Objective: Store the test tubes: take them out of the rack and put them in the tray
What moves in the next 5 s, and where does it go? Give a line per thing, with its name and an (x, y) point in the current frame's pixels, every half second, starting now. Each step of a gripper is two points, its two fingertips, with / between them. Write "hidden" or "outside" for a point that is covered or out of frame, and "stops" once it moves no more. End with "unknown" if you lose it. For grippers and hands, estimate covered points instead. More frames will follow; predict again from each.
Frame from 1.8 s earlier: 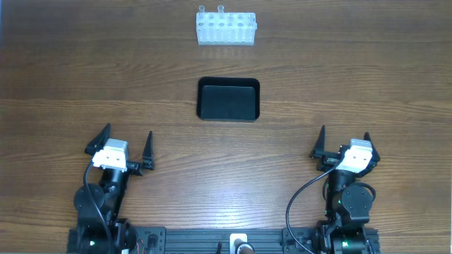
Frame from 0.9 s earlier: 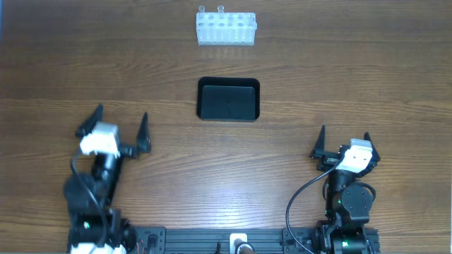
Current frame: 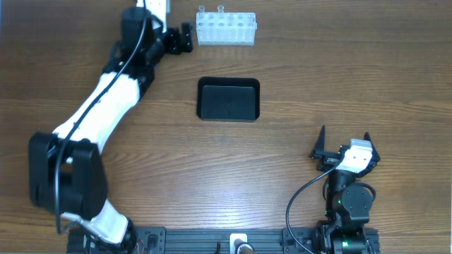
clear test tube: (203, 20) (203, 20) hidden hidden hidden hidden hidden hidden hidden hidden (207, 67)
left gripper: (147, 14)/(188, 23) (172, 6)/(204, 8) (181, 6)/(209, 7) (190, 7)/(213, 6) (194, 9)/(212, 8) (197, 11)/(210, 10) (200, 13)/(209, 13) (201, 14)/(208, 14) (191, 10)/(198, 10) (186, 20)/(194, 20) (204, 57)/(211, 58)

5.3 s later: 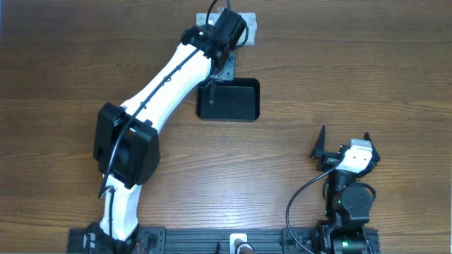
clear test tube: (213, 87) (207, 94) (210, 99) (213, 102) stops
left gripper: (210, 78)/(217, 78) (206, 84)/(212, 85) (203, 87)/(215, 88) (201, 67)/(218, 67) (200, 32)/(219, 31) (199, 4)/(220, 3) (203, 5)/(223, 4) (207, 6)/(225, 5) (211, 6)/(226, 6) (214, 9)/(224, 9) (217, 10)/(224, 10)

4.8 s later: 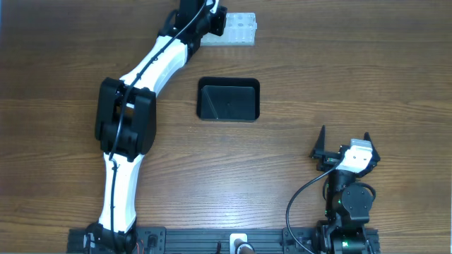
clear test tube: hidden hidden hidden hidden (208, 56) (216, 92) (214, 96) (215, 98) (216, 100) (213, 101) (211, 102)
left gripper: (216, 10)/(224, 10) (217, 10)/(224, 10) (218, 11)/(224, 11) (211, 28)/(218, 28) (205, 44)/(212, 45) (213, 79)/(220, 80) (211, 84)/(218, 85) (210, 80)/(224, 81) (198, 67)/(221, 67) (145, 11)/(178, 11) (106, 50)/(151, 58)

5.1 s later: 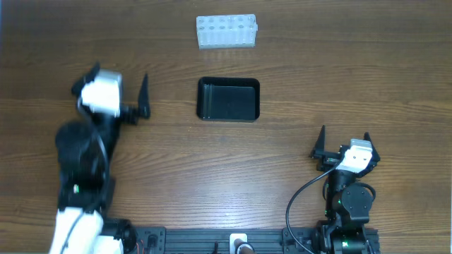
left gripper: (99, 62)/(147, 72) (107, 114)/(151, 123) (114, 122)/(155, 132) stops
right gripper: (323, 125)/(367, 132) (323, 125)/(367, 132) (323, 125)/(367, 132) (323, 125)/(367, 132) (323, 125)/(367, 132) (323, 125)/(367, 132) (320, 107)/(363, 113) (301, 57)/(344, 60) (240, 28)/(285, 26) (210, 26)/(255, 24) (206, 22)/(250, 20)

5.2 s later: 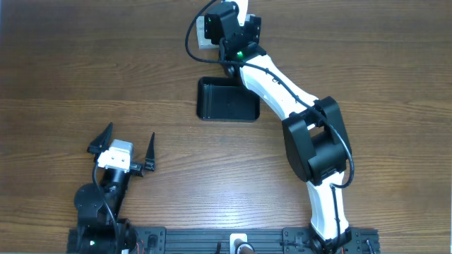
right gripper: (211, 20)/(254, 18) (211, 22)/(251, 20) (215, 23)/(246, 22) (222, 24)/(241, 23) (226, 25)/(236, 24) (226, 23)/(240, 23) (225, 21)/(246, 21) (228, 23)/(239, 23) (229, 25)/(236, 25) stops

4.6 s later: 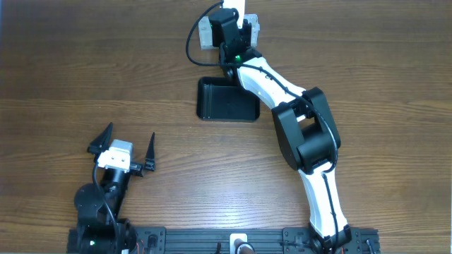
clear test tube: hidden hidden hidden (225, 90) (230, 95) (226, 104) stops
right gripper: (228, 25)/(235, 25) (230, 20)/(237, 20) (227, 45)/(234, 45) (225, 70)/(232, 70) (225, 87)/(232, 86) (222, 90)/(235, 89) (235, 45)/(264, 43) (245, 25)/(280, 24) (250, 27)/(285, 27) (248, 24)/(281, 24) (246, 26)/(277, 26)

